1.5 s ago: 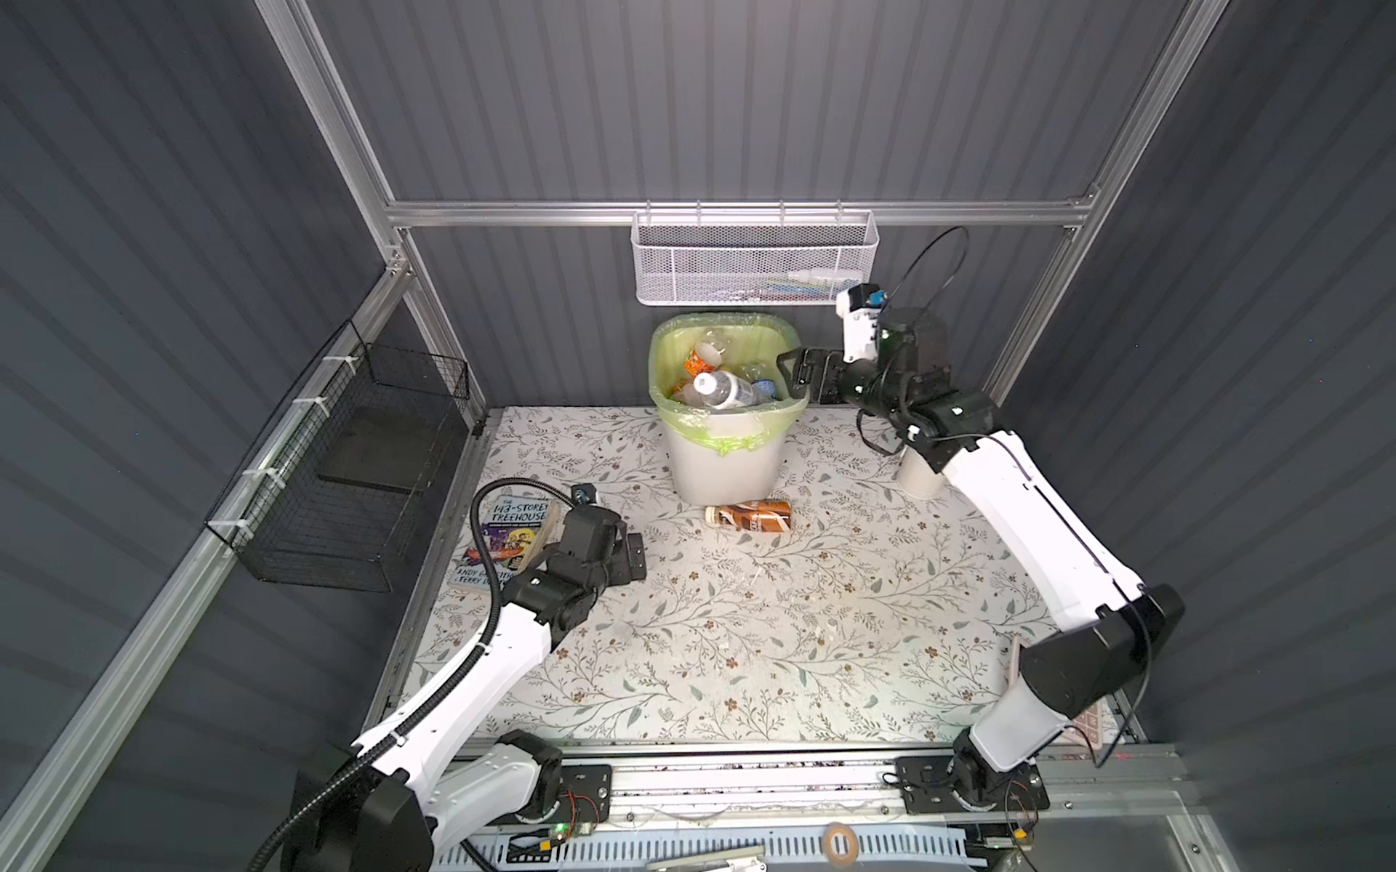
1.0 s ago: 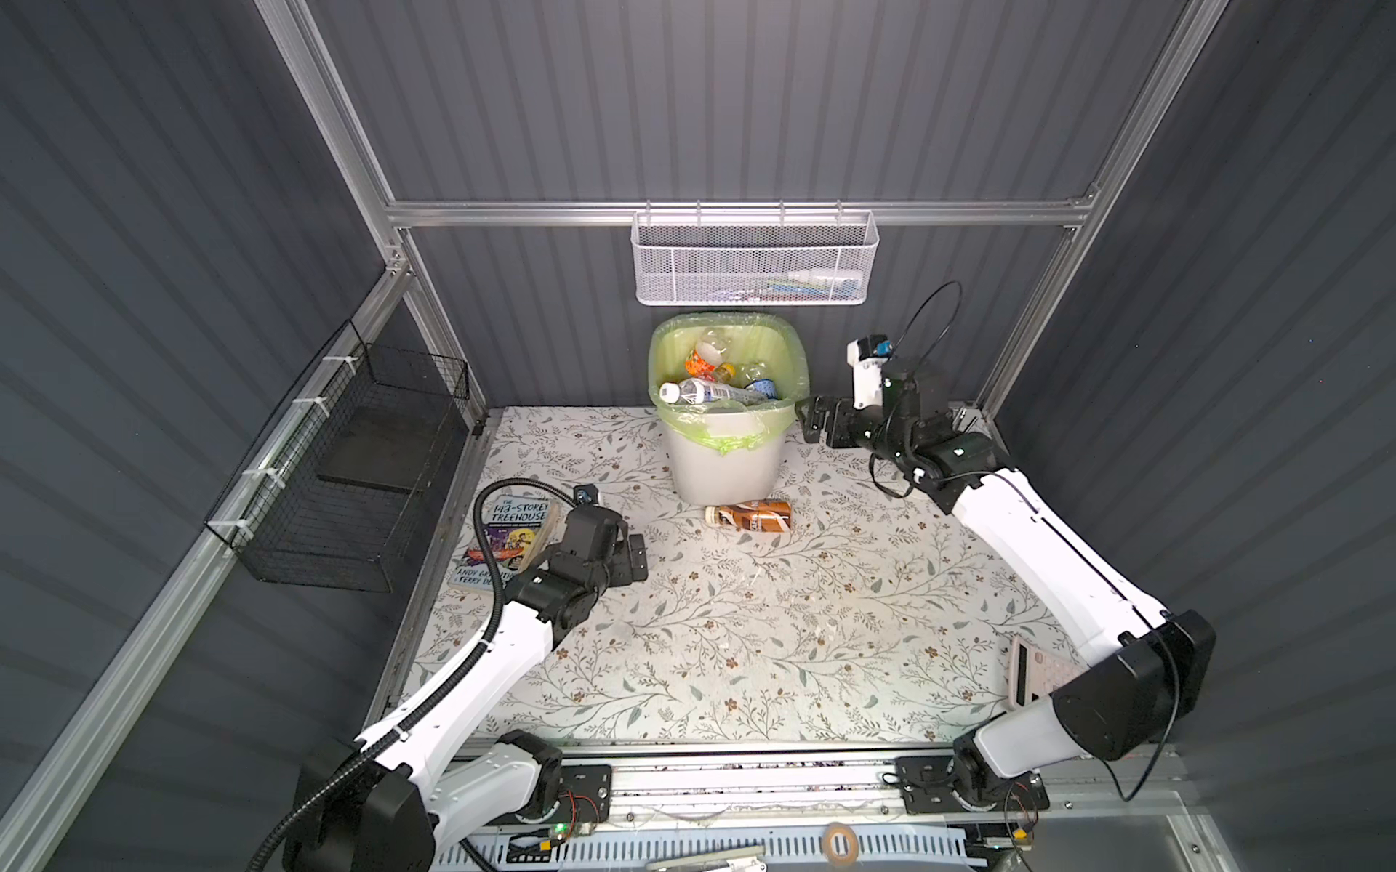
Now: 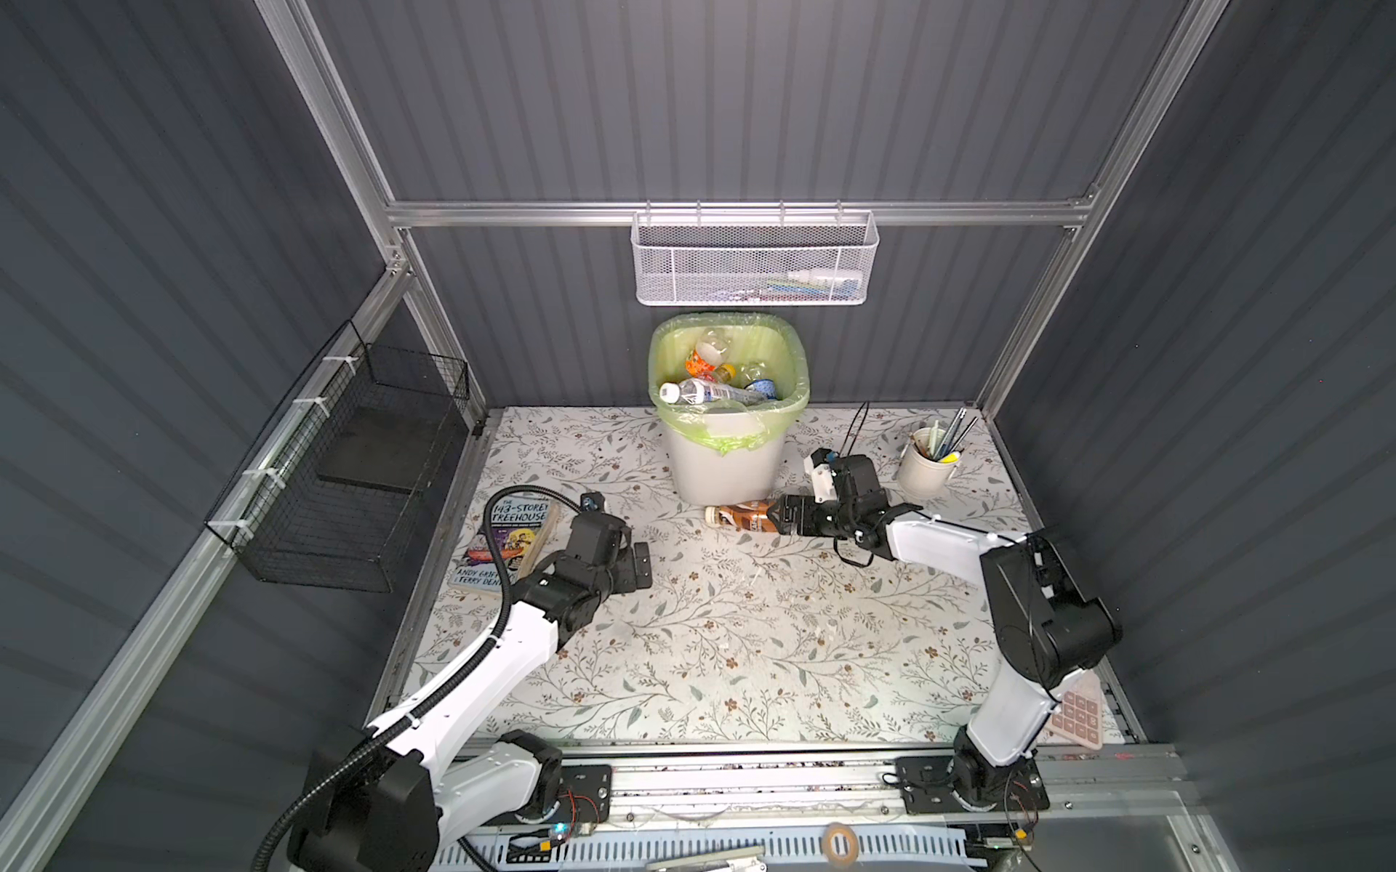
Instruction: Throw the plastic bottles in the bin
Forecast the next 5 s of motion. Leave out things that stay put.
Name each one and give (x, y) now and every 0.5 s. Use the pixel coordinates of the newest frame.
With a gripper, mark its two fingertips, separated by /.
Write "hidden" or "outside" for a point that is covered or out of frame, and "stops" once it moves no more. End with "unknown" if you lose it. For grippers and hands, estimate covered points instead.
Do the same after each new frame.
brown plastic bottle: (748, 517) (745, 522) (742, 528) (741, 523) (742, 518) (737, 518) (733, 519) (733, 520) (732, 524) (731, 527) (749, 549)
right gripper: (772, 501)/(774, 530) (763, 510)/(765, 541) (755, 519)/(755, 552) (749, 521)/(755, 555) (748, 525)/(760, 558) (740, 532)/(753, 564) (733, 536)/(748, 567) (733, 537)/(751, 567) (731, 543)/(752, 569) (729, 548)/(754, 570) (745, 569)/(770, 592)

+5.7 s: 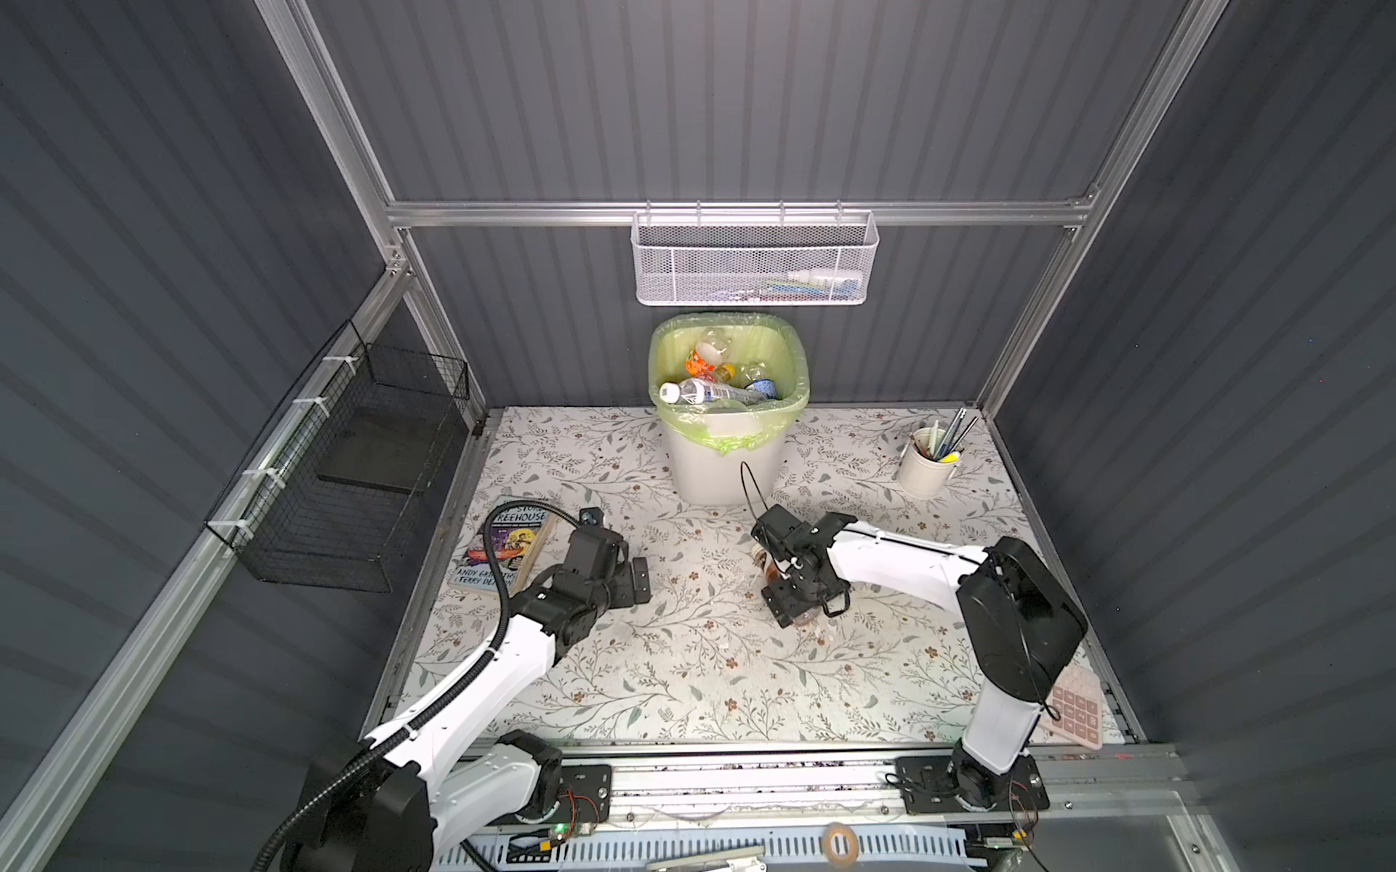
brown plastic bottle: (781, 582) (790, 587) (800, 560) (818, 423) (771, 357) (763, 373) stops
left gripper: (646, 560)/(648, 599) (643, 562)/(645, 600) (641, 562)/(643, 602) (642, 562)/(644, 602) (646, 561)/(648, 601) (644, 556)/(646, 594) (636, 547)/(638, 584) (621, 546)/(617, 578) (614, 557)/(610, 585) (594, 536)/(594, 567) (598, 530)/(600, 562)
right gripper: (763, 595)/(783, 623) (760, 592)/(780, 614) (778, 572)/(796, 596) (798, 453)/(819, 474) (764, 336)/(772, 374) (823, 409)/(828, 448) (895, 537)/(892, 573) (901, 539)/(897, 574) (910, 514)/(903, 547) stops

